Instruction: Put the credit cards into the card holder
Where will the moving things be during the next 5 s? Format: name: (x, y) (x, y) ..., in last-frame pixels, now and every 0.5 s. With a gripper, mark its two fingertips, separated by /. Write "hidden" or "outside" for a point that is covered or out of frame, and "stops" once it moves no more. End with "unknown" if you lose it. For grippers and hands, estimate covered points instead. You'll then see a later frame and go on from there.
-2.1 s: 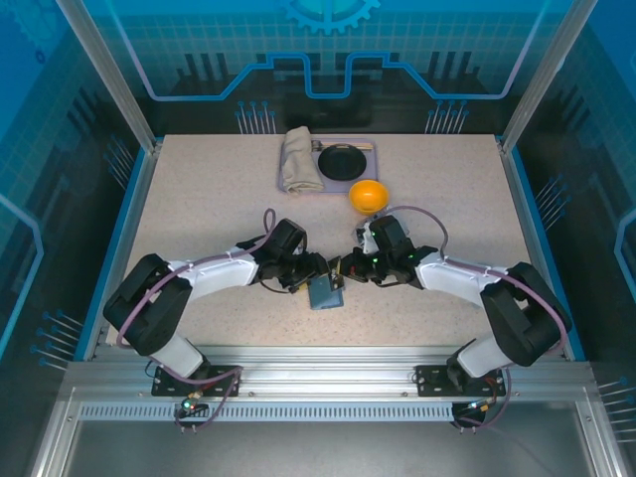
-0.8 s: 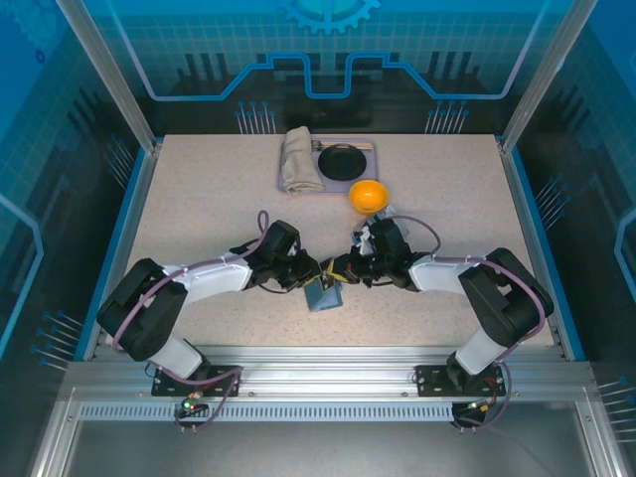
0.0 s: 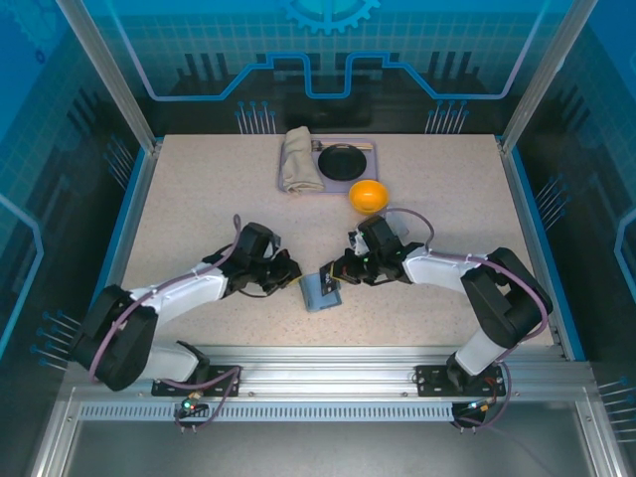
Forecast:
black credit card: (328, 278) (332, 281) (332, 281) (328, 282) (322, 286) (325, 289) (325, 289) (325, 290) (321, 288) (320, 290) (315, 295)
robot's left gripper: (301, 275)/(301, 275) (289, 283)/(289, 283) (276, 296)/(283, 293) (280, 295)/(286, 292) (289, 294)/(300, 288) (288, 295)/(296, 291) (290, 297)/(290, 297) stops
robot's right gripper: (333, 275)/(333, 275) (336, 278)/(336, 278) (336, 277)/(336, 277) (330, 271)/(330, 271) (327, 284)/(327, 284) (330, 286)/(330, 286) (330, 285)/(330, 285) (330, 286)/(330, 286) (326, 286)/(326, 286) (325, 289)/(325, 289) (315, 291)/(315, 292)

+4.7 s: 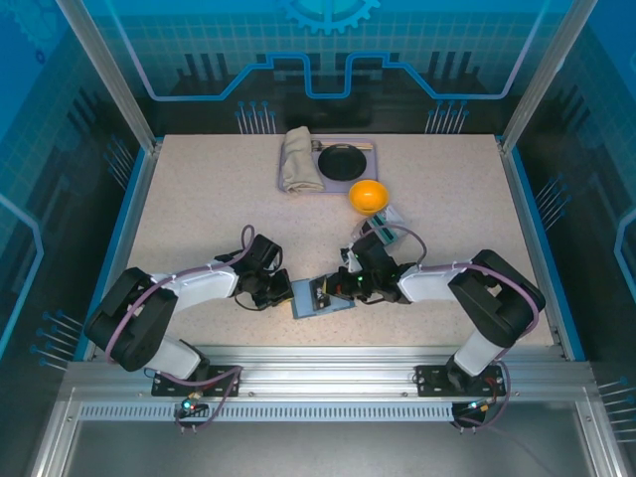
black credit card: (320, 292) (310, 297) (311, 297) (310, 297) (309, 297) (307, 297) (306, 296) (305, 296) (307, 295) (313, 293) (313, 292)
robot's left gripper: (290, 298)/(290, 298) (290, 298)/(290, 298) (290, 297)/(290, 297) (290, 297)/(290, 297) (291, 297)/(291, 297) (291, 296)/(291, 296) (288, 296)/(288, 296) (287, 296)/(287, 296) (288, 293)/(288, 293) (285, 294)/(286, 294) (283, 276)/(292, 273)
robot's right gripper: (325, 290)/(325, 290) (314, 293)/(317, 294) (320, 292)/(323, 293) (322, 291)/(328, 292) (318, 291)/(321, 292) (313, 288)/(317, 288) (328, 285)/(337, 284) (346, 283)/(350, 283) (328, 283)/(331, 282) (338, 286)/(342, 285) (353, 217)/(387, 216)

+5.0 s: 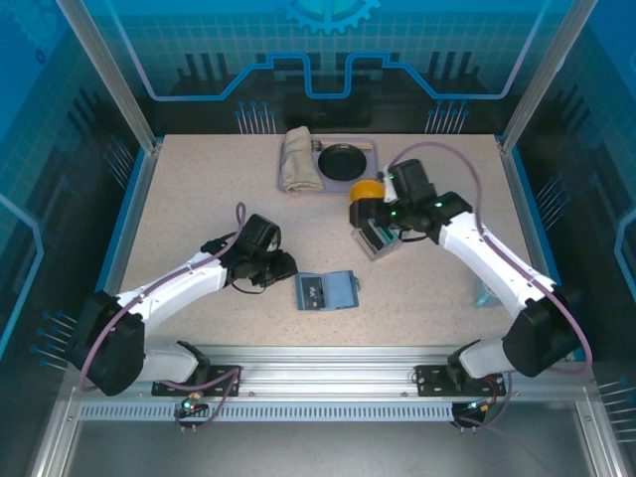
green credit card: (382, 230) (382, 230) (373, 234) (365, 239) (358, 242) (358, 242) (359, 242) (361, 242) (362, 242) (365, 241) (368, 240)
clear plastic card box: (381, 233) (381, 233) (371, 238) (362, 244) (355, 248) (355, 248) (356, 248) (359, 247) (360, 247) (364, 245) (367, 244)
robot's left gripper: (283, 276)/(293, 272) (292, 263)/(314, 253) (300, 262)/(321, 253) (320, 251)/(336, 243) (325, 253)/(337, 247) (327, 252)/(337, 247) (328, 252)/(337, 247) (328, 252)/(336, 248) (327, 253)/(336, 249) (327, 253)/(336, 249) (329, 253)/(340, 247)
robot's right gripper: (355, 216)/(388, 215) (384, 204)/(411, 212) (357, 220)/(378, 229) (367, 226)/(386, 225) (362, 230)/(377, 225) (356, 238)/(365, 234) (356, 243)/(365, 238) (362, 239)/(369, 235) (365, 236)/(368, 234) stops

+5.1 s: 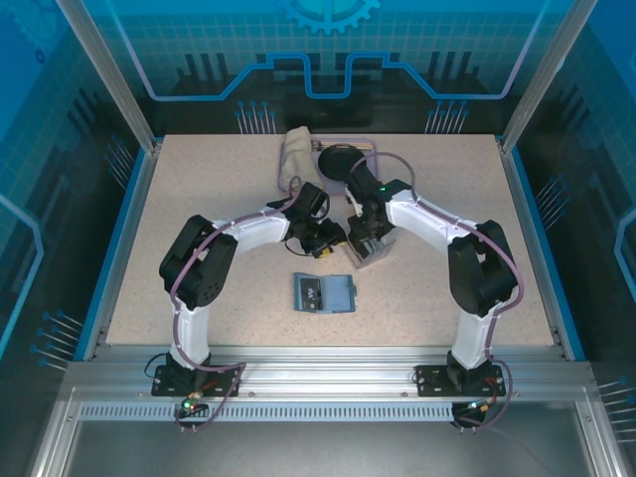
green credit card: (369, 240) hidden hidden hidden hidden (364, 238) (364, 236) (369, 225) (363, 221) (354, 219) (346, 222)
robot's left gripper: (332, 251)/(343, 244) (335, 249)/(347, 242) (335, 251)/(346, 243) (335, 251)/(346, 243) (335, 251)/(346, 243) (335, 251)/(346, 243) (335, 251)/(346, 243) (334, 251)/(345, 243) (322, 243)/(335, 232) (337, 225)/(344, 214) (341, 219)/(341, 219)
robot's right gripper: (366, 233)/(367, 233) (358, 238)/(366, 236) (356, 242)/(365, 240) (354, 239)/(361, 239) (355, 238)/(359, 238) (354, 236)/(357, 236) (360, 232)/(362, 232) (371, 222)/(371, 222) (370, 216)/(370, 216) (357, 213)/(357, 213) (356, 217)/(357, 217)

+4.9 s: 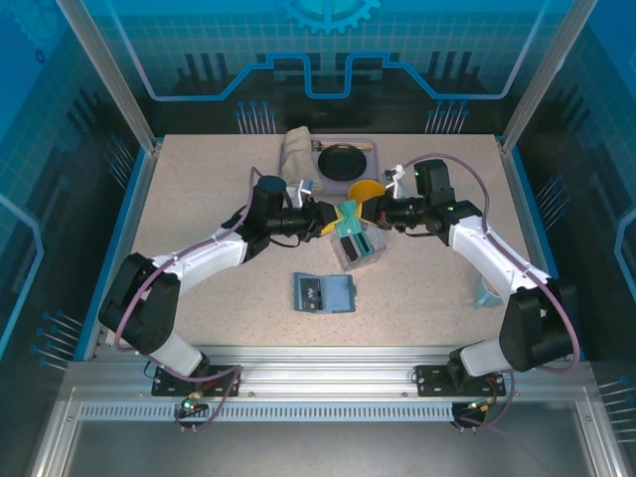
green credit card: (348, 219) (340, 234) (321, 276) (317, 288) stops
robot's left gripper: (341, 221)/(343, 218) (333, 232)/(333, 232) (315, 274)/(315, 274) (311, 289)/(311, 289) stops
robot's right gripper: (356, 214)/(356, 214) (356, 231)/(363, 234) (338, 282)/(361, 282) (346, 288)/(360, 287) (349, 290)/(354, 289) stops

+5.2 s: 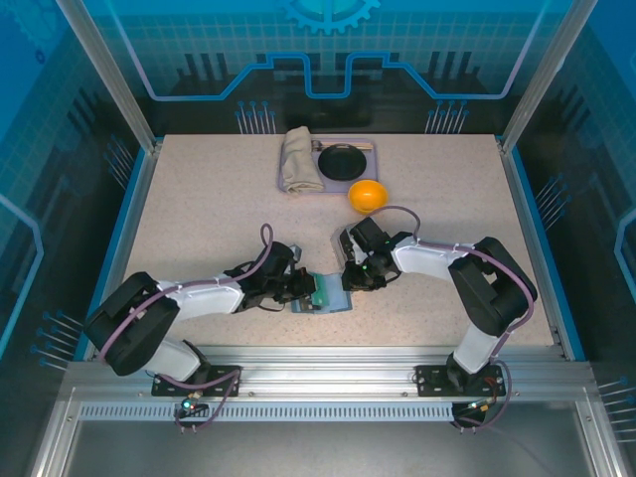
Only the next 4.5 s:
green credit card: (319, 290) (320, 291) (321, 293) (323, 293) (327, 293) stops
robot's left gripper: (313, 287)/(314, 287) (316, 289)/(317, 289) (316, 293)/(320, 292) (312, 294)/(315, 293) (318, 295)/(320, 295) (321, 296)/(324, 294) (318, 295)/(324, 292) (311, 265)/(327, 257) (330, 253)/(344, 244) (333, 255)/(341, 250)
robot's right gripper: (346, 288)/(351, 288) (346, 288)/(351, 288) (346, 288)/(351, 288) (346, 288)/(351, 288) (346, 288)/(351, 288) (346, 288)/(351, 288) (352, 284)/(364, 285) (375, 235)/(394, 235) (372, 230)/(391, 227) (371, 233)/(390, 229)

